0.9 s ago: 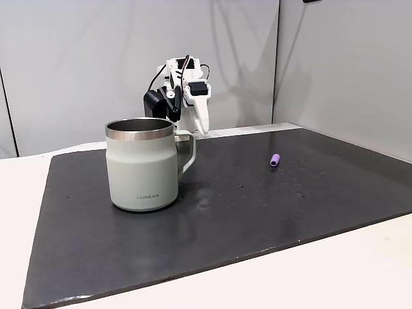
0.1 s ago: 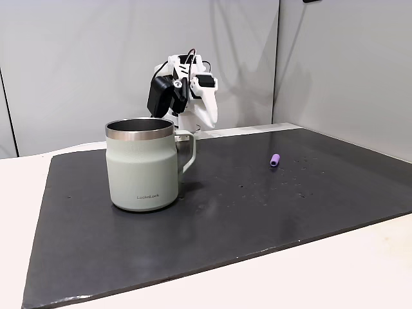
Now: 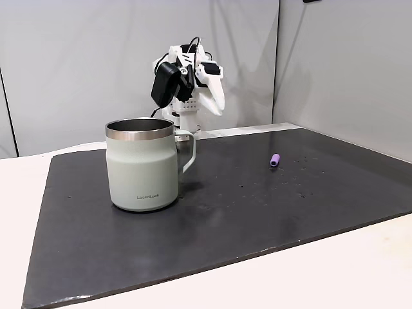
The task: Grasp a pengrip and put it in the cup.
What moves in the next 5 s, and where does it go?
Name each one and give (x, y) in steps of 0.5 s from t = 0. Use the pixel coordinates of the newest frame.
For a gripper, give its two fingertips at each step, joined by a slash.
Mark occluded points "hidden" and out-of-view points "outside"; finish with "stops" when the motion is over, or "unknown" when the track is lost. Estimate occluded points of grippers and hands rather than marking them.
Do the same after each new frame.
purple pen grip: (275, 160) (275, 160) (275, 160) (275, 160) (275, 160) (271, 160) (268, 146) (232, 120) (171, 92) (143, 89) hidden
white robot gripper: (220, 115)/(223, 109) (241, 98)/(245, 93) (259, 123)/(265, 120) (262, 138)/(276, 139) (265, 152)/(284, 157) (264, 157)/(277, 162) (265, 144)/(275, 149) (230, 118)/(237, 122) (171, 93)/(174, 93) (144, 94)/(146, 91) (144, 101)/(148, 93)

